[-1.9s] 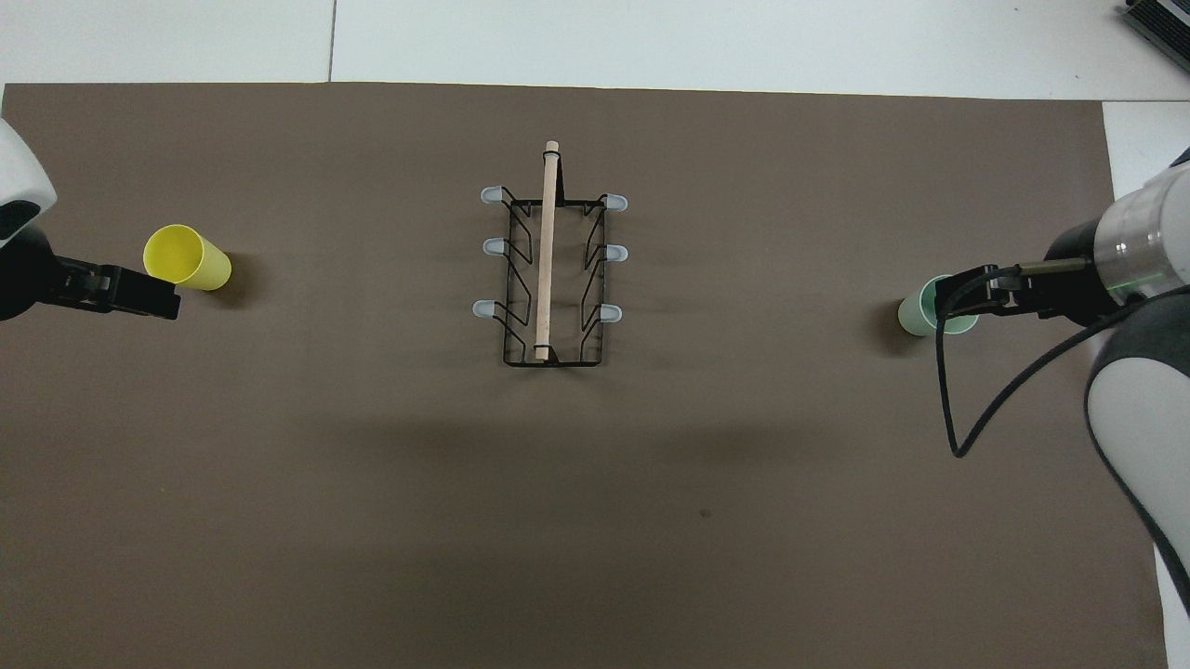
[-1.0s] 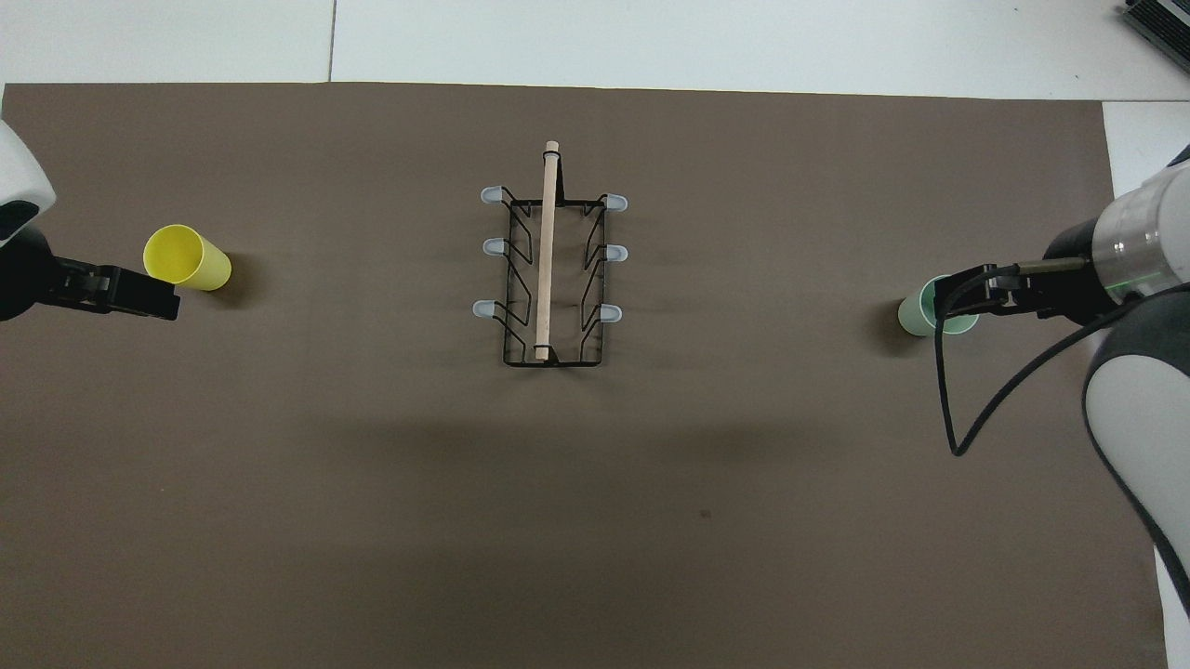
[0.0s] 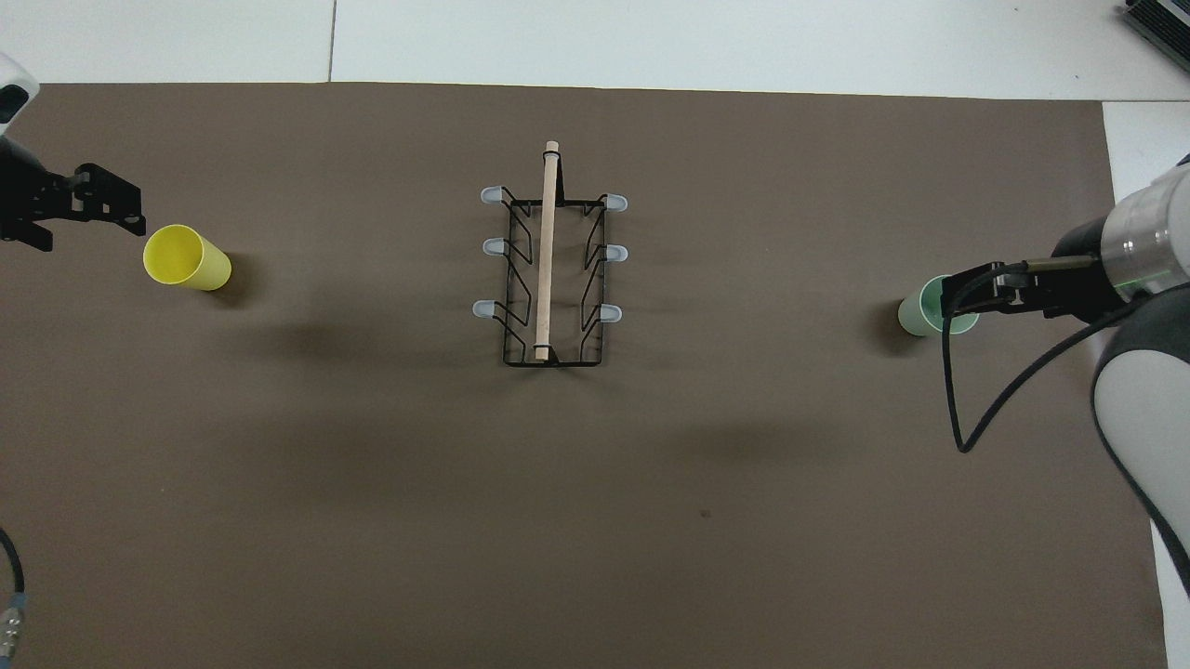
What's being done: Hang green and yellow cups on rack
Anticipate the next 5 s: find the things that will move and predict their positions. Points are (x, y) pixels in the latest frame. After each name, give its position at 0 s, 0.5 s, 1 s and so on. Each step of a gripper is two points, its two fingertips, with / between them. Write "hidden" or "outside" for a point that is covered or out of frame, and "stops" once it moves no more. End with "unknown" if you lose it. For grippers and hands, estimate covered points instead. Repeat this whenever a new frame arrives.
yellow cup: (186, 258) (186, 258) (186, 258) (186, 258) (186, 258) (186, 258) (187, 257) (204, 245) (232, 221) (218, 211) (253, 218)
robot's left gripper: (136, 227)/(48, 241) (143, 194)/(82, 241) (154, 188)/(114, 244) (135, 190)/(123, 256) (134, 221)/(140, 285) (163, 249)/(182, 307) (184, 232)/(208, 290) (215, 231)/(231, 271) (235, 199)/(248, 245) (207, 174)/(213, 228) (256, 193)/(249, 247)
robot's right gripper: (1045, 307)/(951, 306) (1062, 304)/(963, 306) (1098, 286)/(1010, 330) (1112, 279)/(1048, 350) (1057, 276)/(1020, 357) (964, 262)/(956, 340) (927, 271)/(931, 343) (886, 275)/(896, 342) (885, 269)/(900, 333) (904, 272)/(923, 333) (910, 277)/(932, 336)

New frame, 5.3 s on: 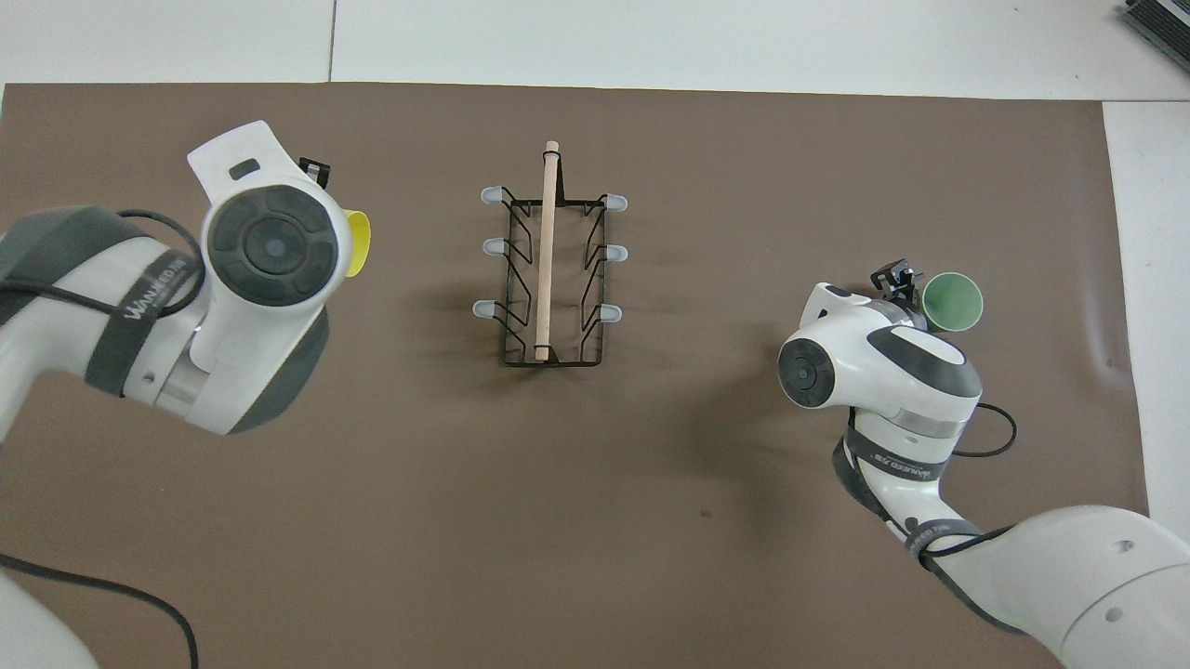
yellow cup: (329, 242) (357, 266) (378, 273) hidden hidden hidden (498, 312) stops
green cup: (945, 303) (957, 306) (960, 307) (958, 304) (955, 300) (954, 297) hidden (745, 276) (727, 270) (754, 267) (743, 277)
robot's left gripper: (307, 203)/(294, 256) (350, 228)/(322, 278) (408, 247)/(371, 288) (454, 259)/(416, 298) (473, 257)/(417, 314) (397, 212)/(331, 272) (290, 165)/(214, 218) (209, 174)/(124, 215) (176, 206)/(88, 233) (147, 270)/(53, 283) (125, 305)/(28, 307)
robot's right gripper: (919, 279)/(941, 338) (934, 282)/(955, 338) (937, 289)/(952, 328) (945, 273)/(960, 315) (952, 269)/(957, 316) (894, 274)/(886, 321) (808, 255)/(790, 304) (735, 242)/(709, 292) (708, 234)/(688, 289) (730, 230)/(711, 288) (730, 242)/(709, 299)

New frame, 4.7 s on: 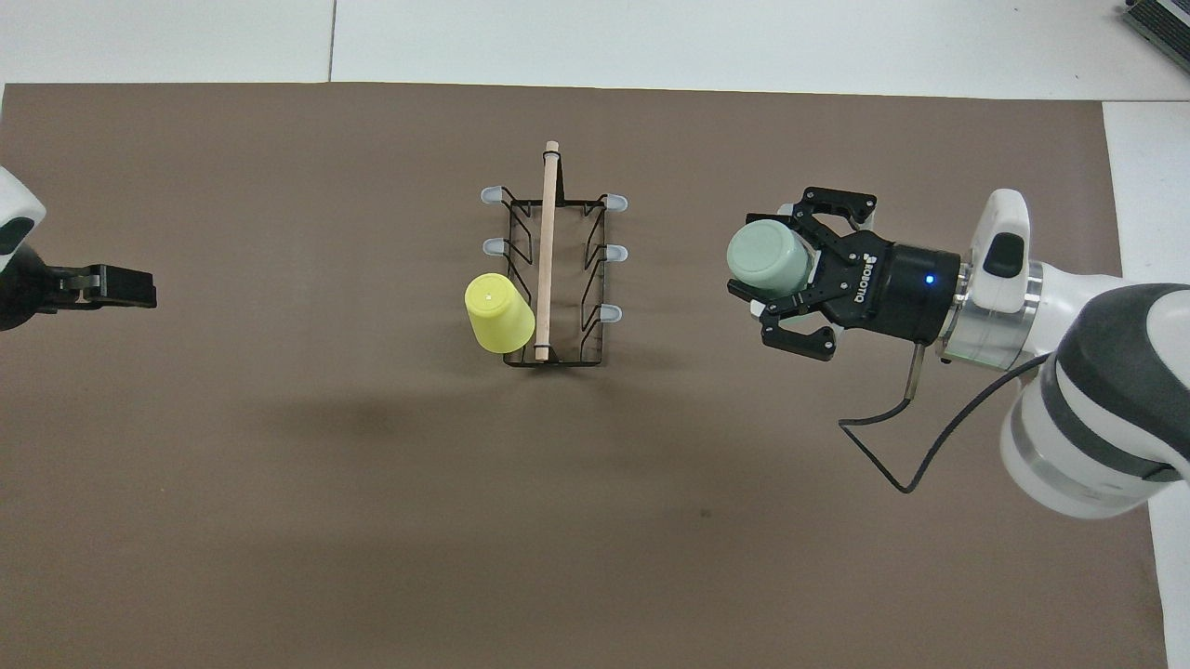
green cup: (773, 264) (715, 289) (629, 294) (610, 295) (600, 303) (595, 312) (598, 317) stops
robot's left gripper: (145, 294)/(51, 301) (103, 307)/(4, 305) (131, 307)/(34, 300) stops
robot's right gripper: (744, 223)/(725, 283) (696, 248)/(672, 303) (619, 250)/(589, 300) (600, 255)/(569, 301) (596, 259)/(565, 303) (584, 279)/(555, 319) (591, 278)/(556, 327) (602, 269)/(558, 328) (598, 259)/(545, 323) (643, 206)/(598, 283) (711, 182)/(684, 269)

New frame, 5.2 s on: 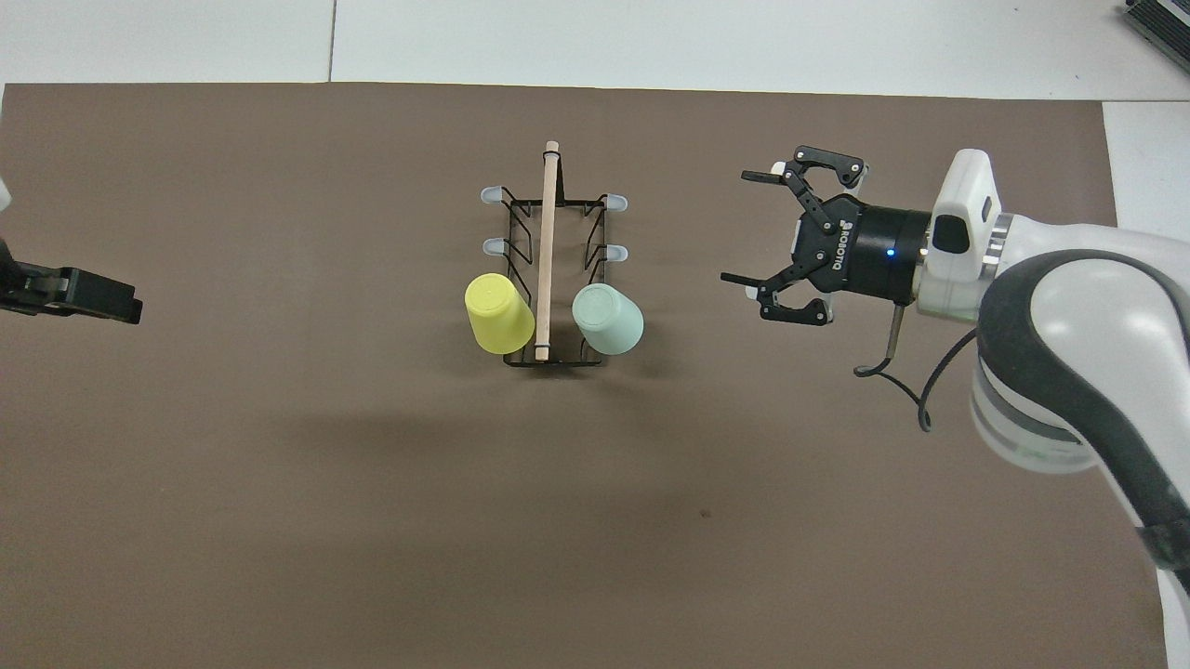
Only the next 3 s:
robot's right gripper: (746, 181)/(726, 271) (825, 242)/(829, 332) (862, 279)/(847, 362) (924, 323)/(879, 385) (1021, 338)/(949, 373) (1075, 342)/(992, 360) (1071, 343)/(983, 352)

